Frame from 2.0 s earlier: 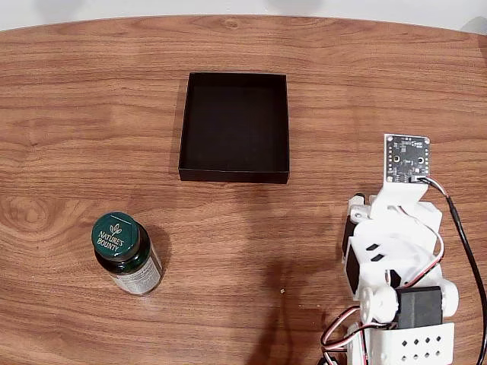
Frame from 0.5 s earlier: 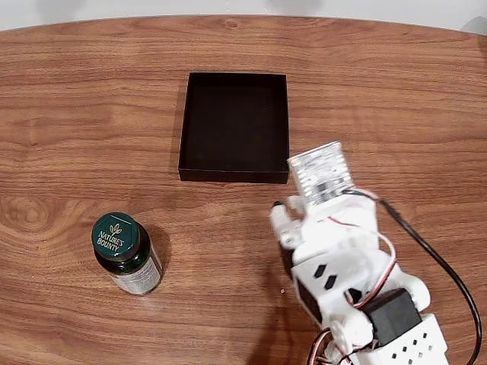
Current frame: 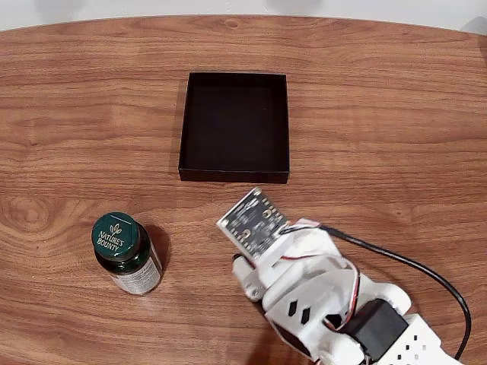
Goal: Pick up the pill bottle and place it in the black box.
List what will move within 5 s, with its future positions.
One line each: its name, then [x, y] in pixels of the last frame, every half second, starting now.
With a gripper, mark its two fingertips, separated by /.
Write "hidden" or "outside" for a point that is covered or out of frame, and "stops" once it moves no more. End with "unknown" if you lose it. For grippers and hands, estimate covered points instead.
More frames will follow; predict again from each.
green pill bottle: [127, 254] [127, 254] [127, 254] [127, 254] [127, 254] [127, 254] [127, 254] [113, 243] [94, 230] [116, 185] [138, 140]
gripper: [248, 80]/[248, 80] [215, 107]/[204, 118] [300, 118]/[233, 203] [275, 115]/[184, 217] [231, 113]/[141, 208] [211, 124]/[126, 203] [172, 116]/[93, 191] [140, 109]/[69, 176] [130, 123]/[81, 173] [134, 125]/[83, 175] [235, 70]/[169, 119]

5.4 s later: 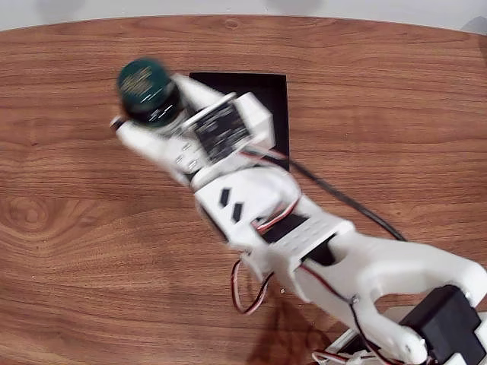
green pill bottle: [156, 103] [190, 99] [224, 95] [249, 93] [236, 100] [232, 106] [239, 109] [244, 112] stops
gripper: [332, 55]/[262, 89] [396, 32]/[328, 42] [372, 38]/[312, 50] [353, 35]/[296, 43] [349, 73]/[287, 78] [336, 84]/[279, 90] [334, 81]/[280, 85] [337, 83]/[272, 86] [337, 84]/[259, 91] [341, 77]/[260, 87] [353, 74]/[270, 86]

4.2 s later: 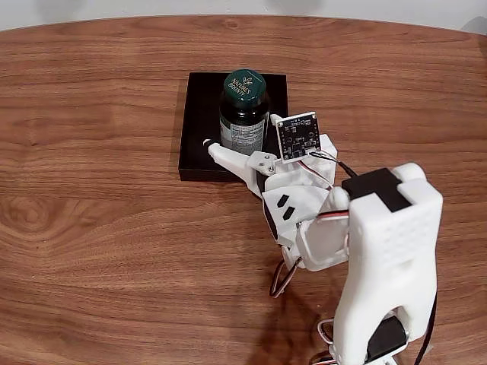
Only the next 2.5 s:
gripper: [341, 84]/[260, 91] [343, 75]/[261, 85] [358, 69]/[275, 81] [379, 66]/[294, 77] [401, 60]/[316, 69] [423, 27]/[366, 26]

